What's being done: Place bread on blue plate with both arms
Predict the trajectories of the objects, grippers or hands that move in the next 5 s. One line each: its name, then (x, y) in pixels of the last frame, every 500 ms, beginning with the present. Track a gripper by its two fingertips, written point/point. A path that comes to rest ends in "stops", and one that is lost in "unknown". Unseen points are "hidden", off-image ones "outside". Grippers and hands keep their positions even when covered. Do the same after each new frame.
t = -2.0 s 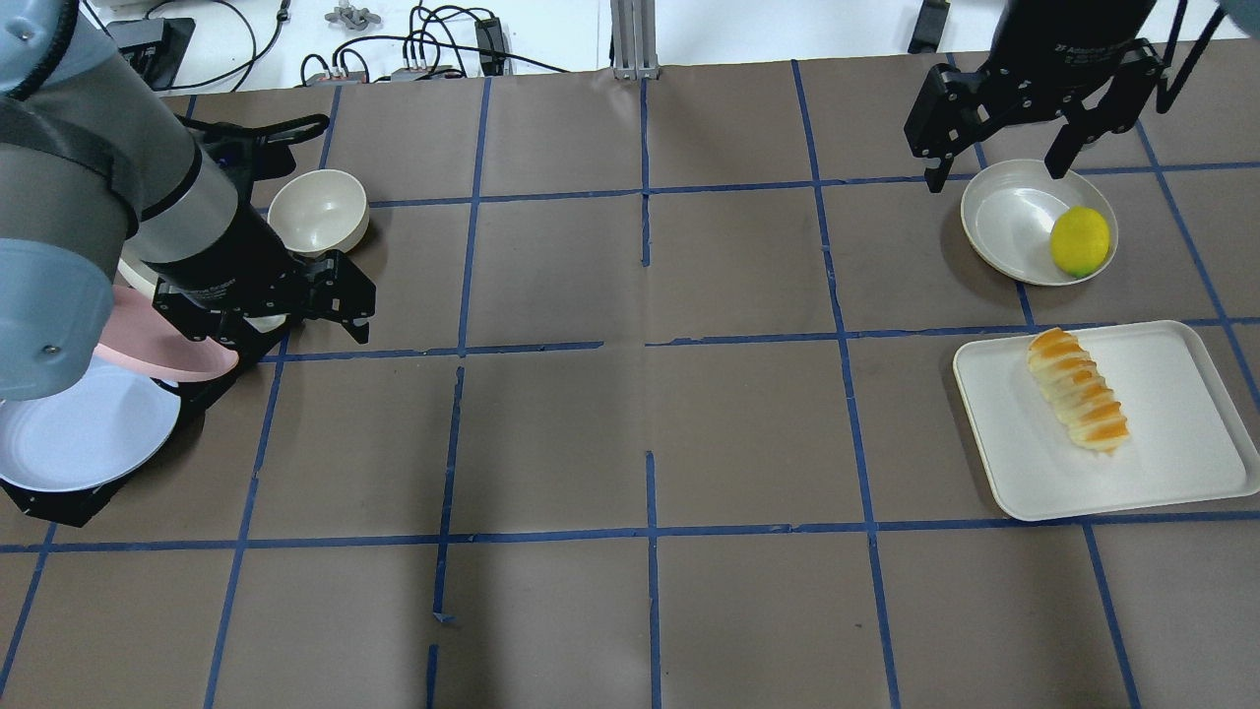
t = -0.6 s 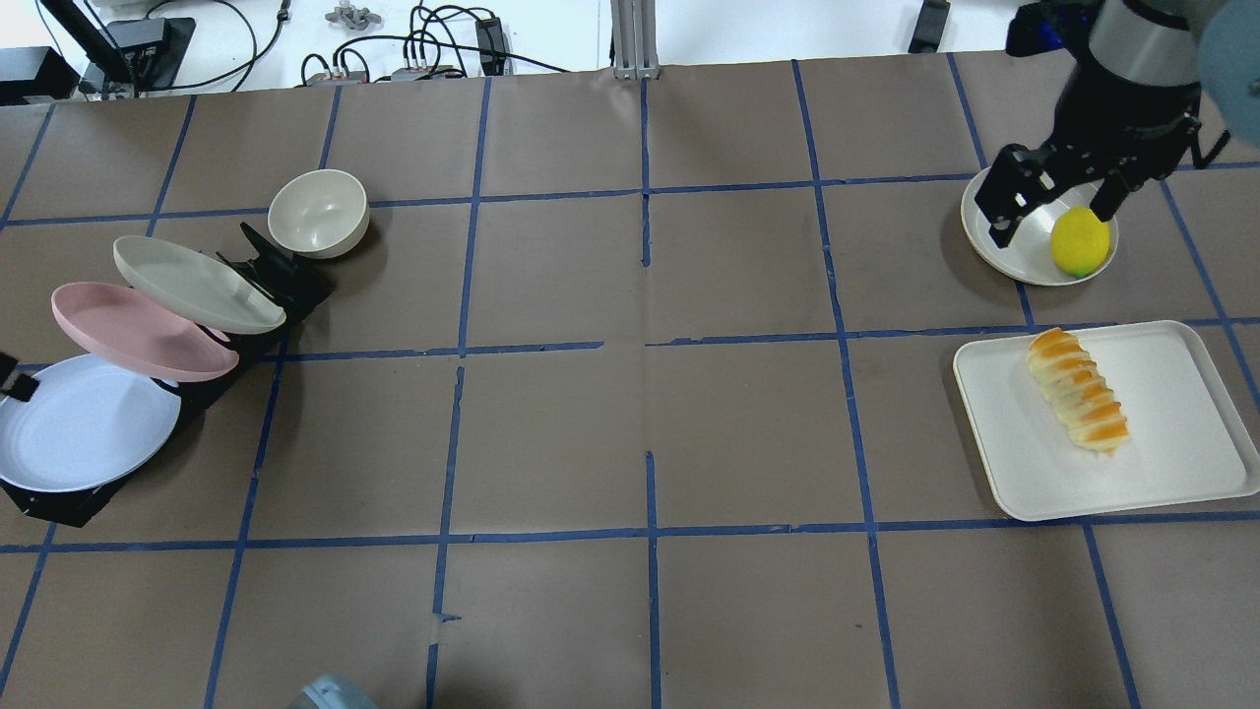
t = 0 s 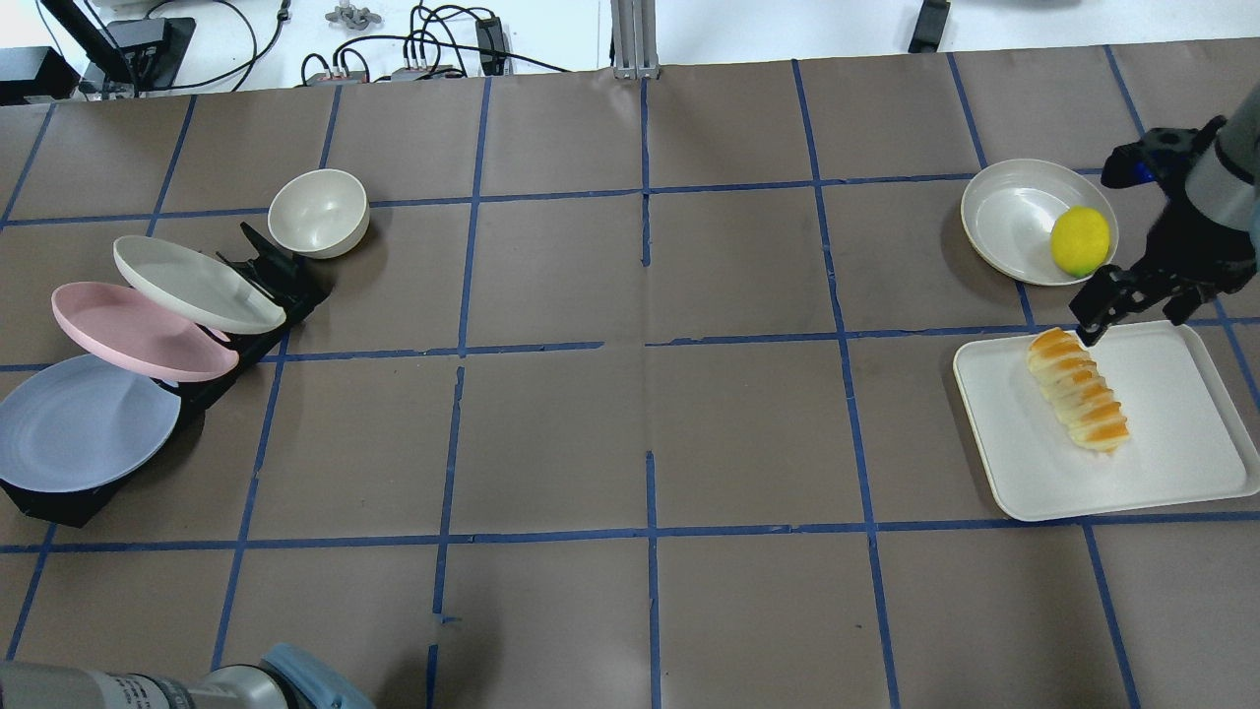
bread roll: (1077, 388) (1077, 388) (1077, 388) (1079, 389) (1083, 390) (1093, 385) (1114, 340) (1114, 262) (1077, 173) (962, 164) (927, 181)
blue plate: (83, 421) (83, 421) (83, 421) (83, 421) (83, 421) (83, 421) (73, 425) (56, 431) (41, 435) (239, 354) (492, 305)
robot's left gripper: outside outside outside/(6, 398) (4, 389)/(35, 407) (19, 395)/(50, 411) (39, 405)/(55, 411) (29, 394)/(34, 396) outside outside (179, 323)/(182, 322) (418, 299)/(422, 297)
robot's right gripper: (1084, 337)/(1167, 319) (1082, 390)/(1162, 378) (1075, 391)/(1149, 381) (1057, 403)/(1125, 394) (1061, 398)/(1123, 390) (1088, 398)/(1102, 396) (1116, 363)/(1125, 362) (1151, 252)/(1160, 250) (1073, 182)/(1084, 180) (955, 173)/(966, 172) (928, 189)/(939, 188)

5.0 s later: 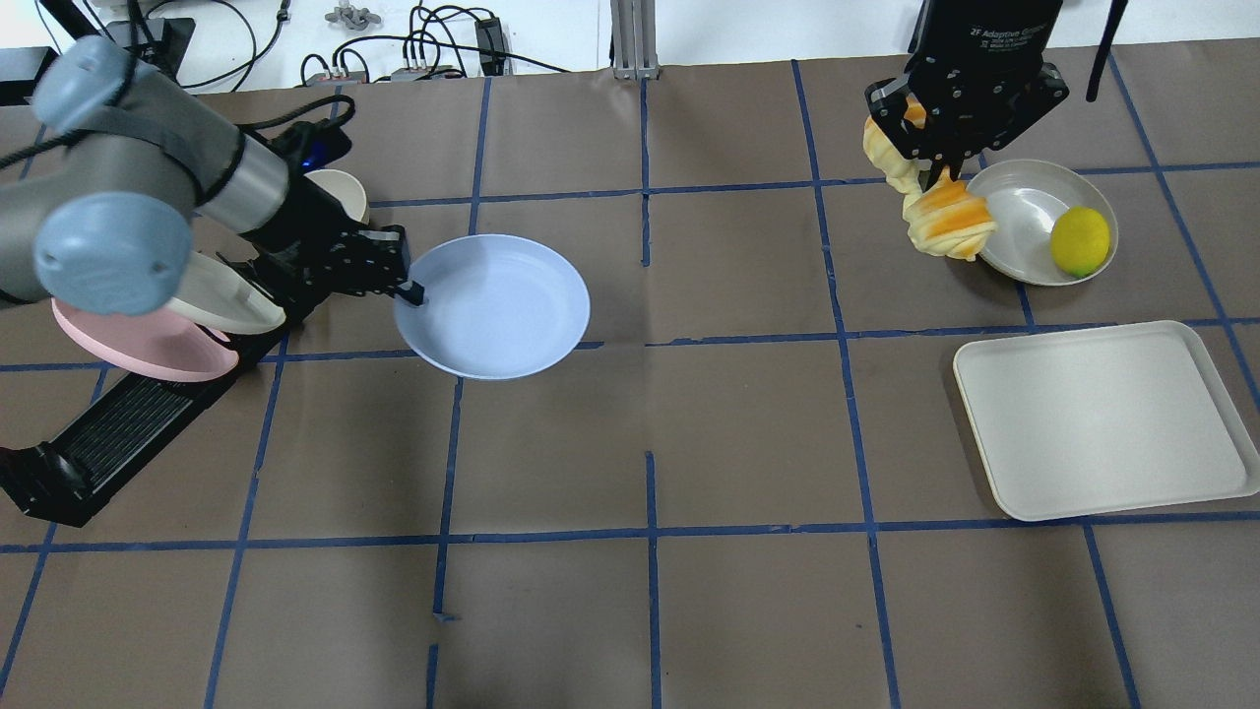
bread roll: (927, 181) (924, 179) (897, 182) (803, 224) (683, 282) (675, 287) (666, 292) (665, 308) (667, 327) (676, 331) (677, 331)
blue plate: (492, 305) (632, 309) (655, 339) stops
robot's left gripper: (418, 299)/(422, 297) (563, 314)/(567, 312) (560, 318)/(597, 306) (409, 295)/(475, 293) (289, 270)/(368, 267) (269, 289)/(362, 274) (279, 301)/(377, 278) stops
robot's right gripper: (928, 189)/(939, 188) (926, 187)/(936, 186) (904, 184)/(914, 183) (774, 225)/(783, 225) (681, 267)/(690, 267) (672, 265)/(679, 264) (664, 278)/(671, 277) (656, 294)/(663, 294) (665, 316)/(672, 316) (644, 326)/(683, 322) (658, 277)/(733, 274)

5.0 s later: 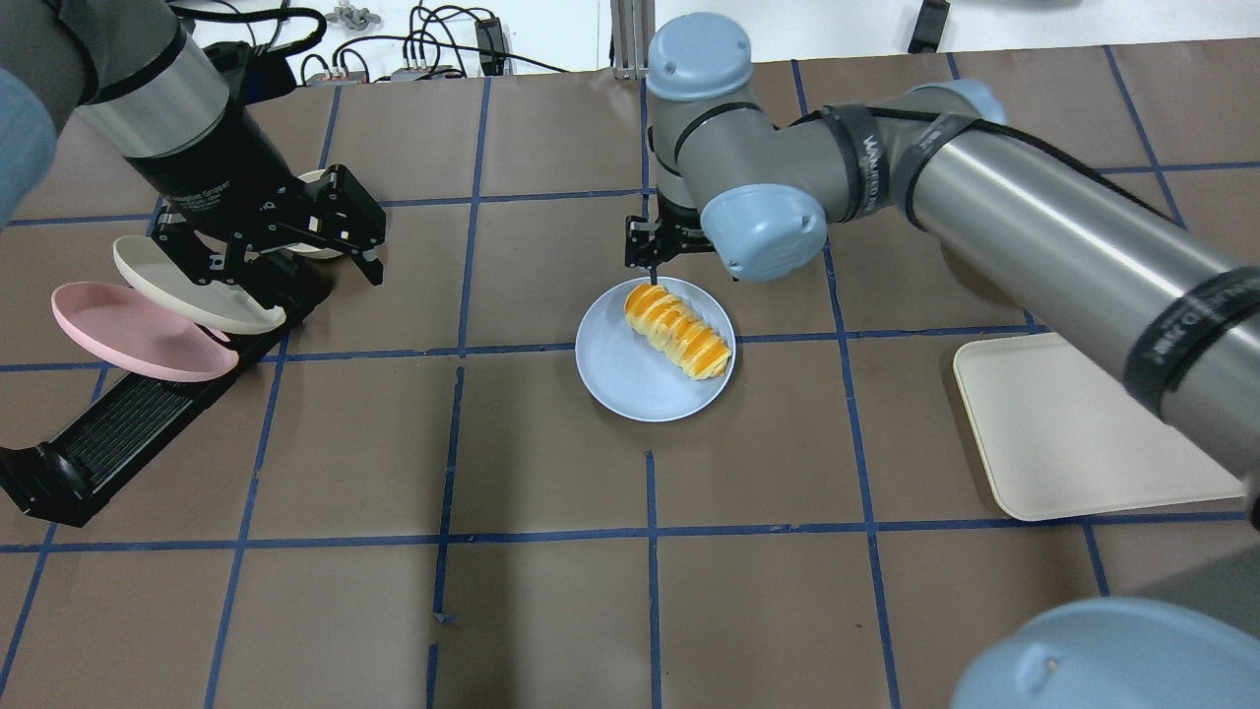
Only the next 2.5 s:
robot's right gripper: (658, 277)/(733, 274) (823, 114)/(918, 124) (916, 60)/(1021, 69) (925, 139)/(1038, 146) (921, 198)/(1037, 204) (922, 195)/(1038, 201)

